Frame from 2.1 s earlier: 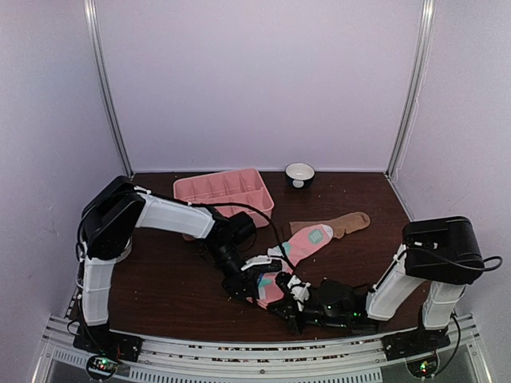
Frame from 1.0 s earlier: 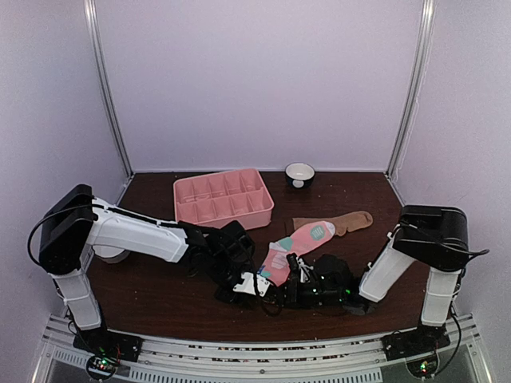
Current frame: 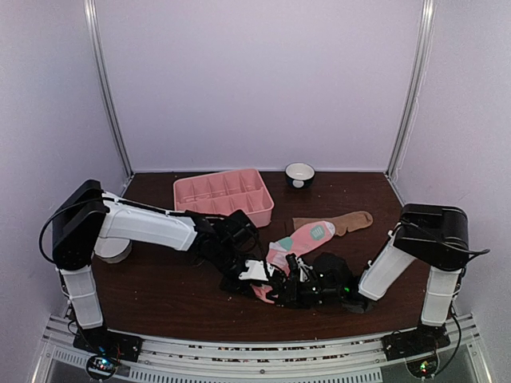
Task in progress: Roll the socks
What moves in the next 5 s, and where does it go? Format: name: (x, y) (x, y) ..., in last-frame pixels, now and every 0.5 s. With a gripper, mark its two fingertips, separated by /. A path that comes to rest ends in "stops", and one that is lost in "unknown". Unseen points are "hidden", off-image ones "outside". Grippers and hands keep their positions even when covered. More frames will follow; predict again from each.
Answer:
robot's left gripper: (259, 286)/(255, 297) (257, 285)/(255, 291) (259, 286)/(259, 287) (259, 289)/(259, 290) (257, 296)/(256, 297) (257, 296)/(257, 297) (257, 295)/(256, 296) (253, 292)/(251, 299) (247, 276)/(239, 298) (256, 289)/(247, 305) (256, 292)/(253, 298)
robot's right gripper: (268, 298)/(268, 298) (268, 298)/(268, 299) (274, 298)/(280, 298) (286, 296)/(316, 281) (286, 320)/(308, 293) (262, 318)/(268, 300) (265, 310)/(267, 302) (265, 302)/(265, 301) stops

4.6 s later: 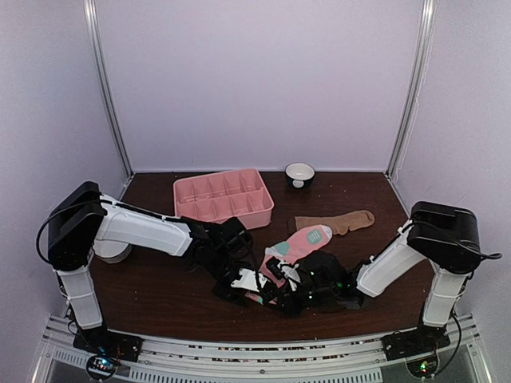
robot's left gripper: (255, 291)/(247, 305) (256, 292)/(254, 297) (256, 293)/(255, 295) (253, 293)/(252, 294) (252, 295)/(252, 296) (251, 295)/(251, 296) (250, 296)/(250, 297) (250, 292)/(247, 297) (244, 257)/(238, 282) (230, 240)/(232, 267) (255, 286)/(248, 300)
robot's right gripper: (265, 305)/(266, 304) (264, 305)/(265, 303) (281, 303)/(287, 297) (306, 270)/(331, 260) (283, 309)/(296, 285) (257, 313)/(261, 296) (259, 307)/(263, 296) (261, 300)/(261, 299) (269, 303)/(269, 302) stops

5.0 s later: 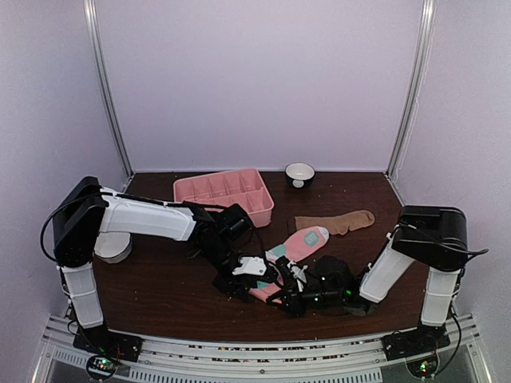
pink patterned sock: (286, 260) (286, 260) (286, 260) (284, 262) (274, 268) (277, 266) stops
robot's left gripper: (255, 287)/(248, 301) (258, 288)/(253, 298) (257, 295)/(257, 295) (249, 296)/(249, 296) (240, 301)/(240, 301) (248, 301)/(248, 301) (248, 302)/(248, 302) (248, 301)/(248, 303) (239, 283)/(235, 296) (243, 280)/(239, 294) (242, 258)/(241, 278)
robot's right gripper: (269, 301)/(270, 301) (268, 301)/(269, 300) (268, 301)/(269, 300) (278, 303)/(290, 288) (299, 288)/(321, 271) (283, 324)/(296, 297) (257, 315)/(261, 301) (259, 306)/(259, 304) (264, 301)/(264, 300) (263, 304)/(263, 303) (263, 298)/(264, 297)

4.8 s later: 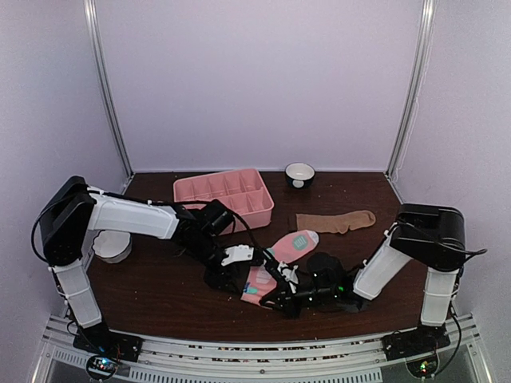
robot's left gripper: (242, 276)/(239, 292) (251, 270)/(243, 292) (255, 285)/(248, 301) (256, 289)/(254, 294) (263, 289)/(262, 291) (251, 293)/(251, 294) (249, 295)/(249, 295) stops
robot's right gripper: (263, 302)/(263, 301) (265, 297)/(265, 296) (265, 296)/(266, 295) (265, 296)/(265, 295) (278, 294)/(280, 292) (294, 289)/(311, 273) (298, 273)/(322, 256) (262, 304)/(269, 288) (252, 309)/(255, 296) (254, 307)/(257, 295) (257, 299)/(258, 293)

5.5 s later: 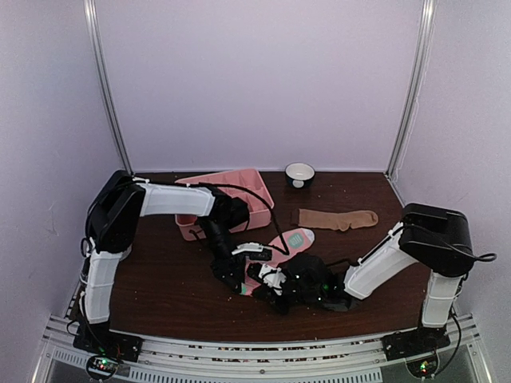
robot's left gripper: (242, 285)/(239, 292) (245, 280)/(240, 290) (246, 273)/(242, 286) (232, 264)/(229, 277) (246, 285)/(240, 298) (251, 279)/(246, 292) (254, 276)/(249, 288) (254, 274)/(250, 284) (255, 277)/(251, 288) (253, 276)/(248, 289) (254, 280)/(250, 290)
robot's right gripper: (255, 295)/(256, 294) (257, 299)/(257, 298) (254, 301)/(255, 300) (259, 288)/(260, 288) stops

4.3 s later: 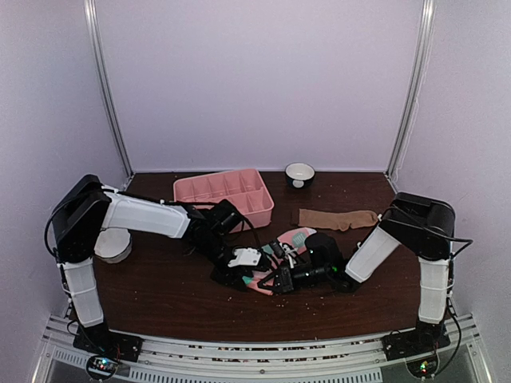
pink patterned sock: (276, 257) (277, 257) (279, 257) (282, 257) (276, 258) (274, 259) (274, 259) (274, 259) (272, 259) (269, 260) (265, 261)
robot's left gripper: (252, 278)/(247, 290) (254, 280)/(249, 291) (254, 284)/(254, 285) (256, 283)/(256, 283) (251, 287)/(251, 287) (249, 287)/(249, 288) (249, 287)/(249, 287) (249, 287)/(249, 288) (249, 287)/(249, 288) (245, 285)/(243, 291) (234, 269)/(229, 284)
robot's right gripper: (262, 287)/(263, 287) (262, 287)/(263, 287) (265, 287)/(265, 287) (286, 286)/(292, 283) (312, 251)/(336, 247) (291, 296)/(300, 281) (255, 297)/(260, 283) (257, 295)/(260, 288) (258, 294)/(261, 286) (256, 291)/(257, 288) (254, 293)/(255, 292)

